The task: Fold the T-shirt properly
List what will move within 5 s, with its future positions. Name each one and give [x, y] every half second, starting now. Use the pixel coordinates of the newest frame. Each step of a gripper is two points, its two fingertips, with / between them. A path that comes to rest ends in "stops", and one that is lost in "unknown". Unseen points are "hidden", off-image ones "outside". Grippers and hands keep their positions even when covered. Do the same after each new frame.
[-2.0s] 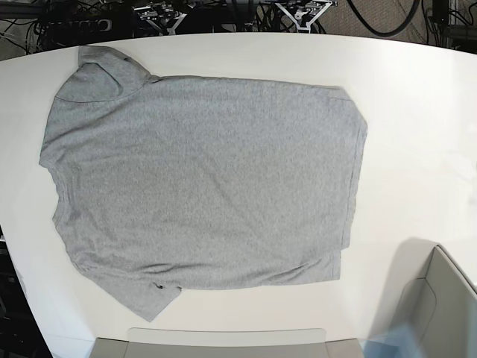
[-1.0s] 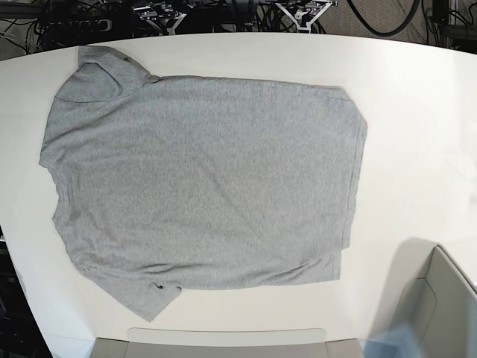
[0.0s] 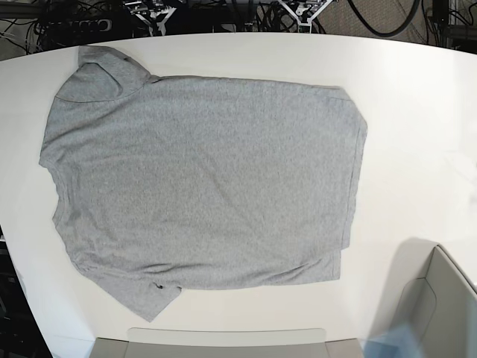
robot's left gripper: outside outside outside [348, 1]/[348, 1] [367, 23]/[354, 23] [355, 30]/[340, 30] [355, 31]/[340, 30] [354, 34]/[340, 33] [357, 62]/[338, 63] [358, 85]/[345, 89] [348, 90]/[336, 95]
robot's right gripper: [161, 10]/[161, 10] outside outside [147, 7]/[146, 7] [98, 36]/[87, 35] [71, 70]/[58, 66] [77, 77]/[65, 71] [103, 78]/[90, 74] [119, 75]/[107, 73] [111, 74]/[99, 73] [108, 78]/[95, 77]

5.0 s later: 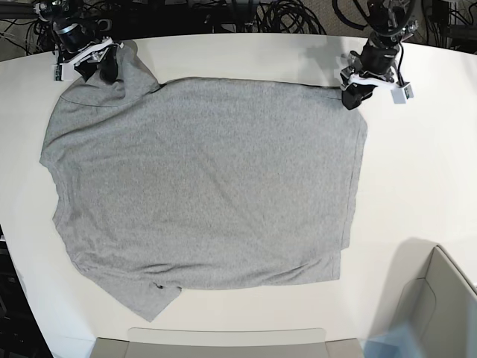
grey T-shirt: [196, 179] [196, 178] [203, 169] [207, 167] [209, 179] [211, 191] [211, 200] [211, 204] stops
robot's left gripper: [348, 90]/[336, 95] [338, 96]/[337, 97] [348, 77]/[347, 77] [355, 79]/[354, 79] [356, 106]/[355, 106] [360, 139]/[359, 139] [364, 157]/[363, 158] [360, 168]/[359, 168] [362, 179]/[361, 180] [368, 175]/[359, 182] [373, 159]/[362, 165]
robot's right gripper: [108, 78]/[95, 77] [100, 77]/[99, 77] [76, 75]/[75, 75] [59, 90]/[58, 90] [66, 113]/[65, 113] [74, 148]/[73, 148] [82, 172]/[82, 172] [94, 194]/[94, 194] [107, 211]/[106, 212] [94, 217]/[81, 217] [75, 215]/[61, 214]

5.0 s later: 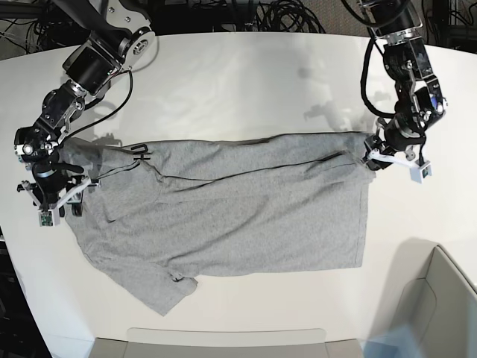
grey T-shirt: [211, 207] [211, 207] [211, 207] [210, 205] [209, 189] [215, 165] [218, 145] [218, 139] stops
robot's left gripper: [373, 159]/[362, 165] [371, 147]/[359, 151] [354, 143]/[342, 145] [348, 137]/[346, 137] [351, 104]/[349, 104] [363, 75]/[362, 75] [375, 62]/[374, 62] [377, 57]/[370, 57] [401, 75]/[393, 77] [381, 119]/[373, 121] [350, 132]/[347, 132]
robot's right gripper: [75, 215]/[61, 214] [71, 174]/[57, 173] [83, 160]/[70, 159] [72, 157]/[70, 157] [68, 131]/[66, 130] [81, 101]/[79, 101] [64, 85]/[62, 85] [59, 91]/[50, 90] [42, 126]/[30, 124] [75, 196]/[62, 196] [121, 208]/[110, 210]

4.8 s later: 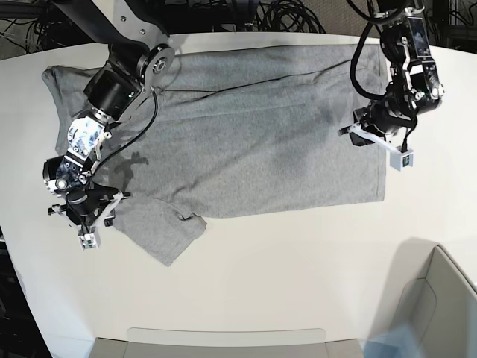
robot's left gripper: [352, 131]/[348, 132] [350, 131]/[347, 131] [361, 127]/[358, 127] [340, 125]/[337, 125] [339, 125]/[336, 125] [359, 151]/[352, 152] [369, 187]/[359, 186] [359, 190]/[349, 189] [352, 185]/[351, 185] [365, 190]/[364, 190] [364, 181]/[363, 181]
robot's right gripper: [105, 220]/[94, 222] [123, 191]/[112, 193] [99, 200]/[87, 202] [104, 223]/[87, 226] [122, 222]/[104, 222] [160, 214]/[144, 218] [156, 215]/[139, 219] [156, 215]/[139, 219] [143, 222]/[141, 222] [150, 260]/[149, 261] [144, 250]/[143, 250]

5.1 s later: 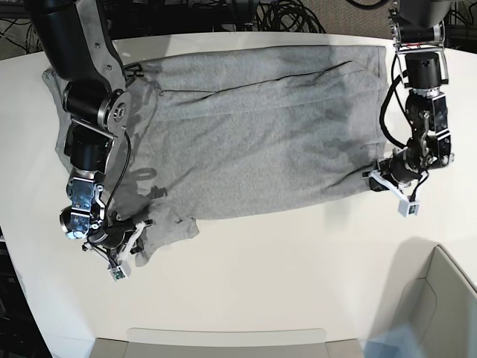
grey T-shirt: [210, 136] [209, 129] [209, 122] [210, 114] [211, 108] [211, 105] stops
robot's left gripper: [367, 180]/[366, 180] [373, 165]/[372, 164] [379, 155]/[378, 155] [378, 132]/[377, 132] [376, 117]/[374, 116] [374, 104]/[372, 103] [371, 92]/[370, 92] [370, 82]/[369, 81] [381, 88]/[367, 82] [401, 85]/[385, 77] [409, 82]/[392, 76]
robot's right gripper: [137, 248]/[136, 248] [122, 231]/[120, 232] [101, 216]/[100, 216] [95, 188]/[93, 188] [88, 168]/[87, 169] [77, 155]/[76, 156] [78, 139]/[77, 140] [81, 119]/[80, 120] [82, 118]/[80, 118] [84, 114]/[83, 115] [90, 115]/[88, 116]

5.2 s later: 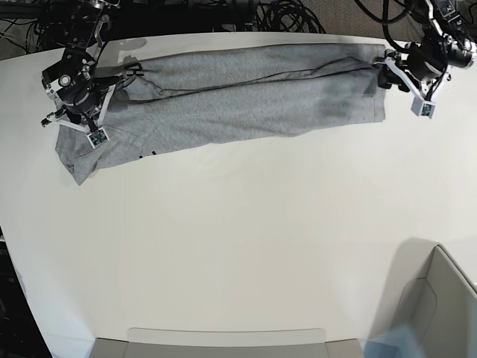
grey T-shirt: [212, 103] [212, 103] [203, 105] [216, 108] [229, 110] [228, 112] [213, 113] [194, 113] [187, 113] stops
robot's left gripper: [397, 81]/[380, 74] [378, 68]/[362, 62] [336, 70]/[328, 66] [374, 97]/[371, 97] [393, 99]/[390, 99] [404, 111]/[401, 111] [345, 104]/[341, 102] [260, 103]/[256, 101] [237, 94]/[233, 92] [233, 96]/[223, 91] [234, 109]/[234, 109]
robot's right gripper: [90, 116]/[88, 116] [95, 114]/[93, 115] [92, 115]/[91, 115] [92, 119]/[90, 119] [96, 125]/[95, 126] [98, 124]/[97, 125] [98, 122]/[97, 123] [100, 120]/[98, 121] [100, 121]/[98, 122] [103, 121]/[102, 122] [103, 122]/[102, 123]

